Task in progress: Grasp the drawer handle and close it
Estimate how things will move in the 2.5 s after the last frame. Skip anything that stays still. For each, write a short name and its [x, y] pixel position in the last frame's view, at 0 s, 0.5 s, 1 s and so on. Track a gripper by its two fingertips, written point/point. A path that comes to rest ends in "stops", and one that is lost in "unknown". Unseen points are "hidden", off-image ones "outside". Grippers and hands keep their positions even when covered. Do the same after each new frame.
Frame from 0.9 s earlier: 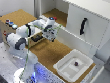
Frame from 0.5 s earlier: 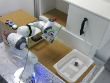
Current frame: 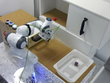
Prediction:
wooden drawer with black handle: [34, 37] [31, 36] [28, 34] [25, 31] stops
gripper: [48, 39]/[44, 36] [43, 37]/[42, 36] [36, 34]/[36, 34] [34, 31]/[34, 31] [35, 31]/[35, 30] [39, 33]/[36, 31]

